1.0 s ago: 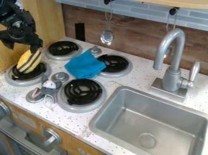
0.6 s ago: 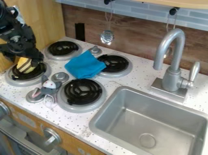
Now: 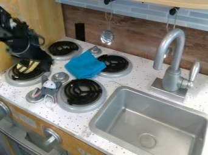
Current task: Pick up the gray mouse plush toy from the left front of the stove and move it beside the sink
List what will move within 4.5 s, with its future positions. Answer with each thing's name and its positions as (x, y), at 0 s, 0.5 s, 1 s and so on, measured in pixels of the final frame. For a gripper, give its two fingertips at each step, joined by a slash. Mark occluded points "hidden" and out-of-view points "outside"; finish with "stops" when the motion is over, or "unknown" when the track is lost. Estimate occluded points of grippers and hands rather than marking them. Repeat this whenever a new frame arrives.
gray mouse plush toy: (48, 89) (48, 89) (48, 89) (48, 88) (43, 87) (37, 86) (45, 75) (77, 71) (98, 75) (109, 79)
black robot gripper: (26, 68)/(47, 72) (28, 71)/(49, 75) (30, 80)/(50, 83) (39, 85)/(56, 87) (37, 84)/(53, 86) (32, 82)/(46, 85) (38, 72)/(53, 74) (71, 67)/(86, 69) (92, 71)/(107, 73) (102, 76)/(118, 77)

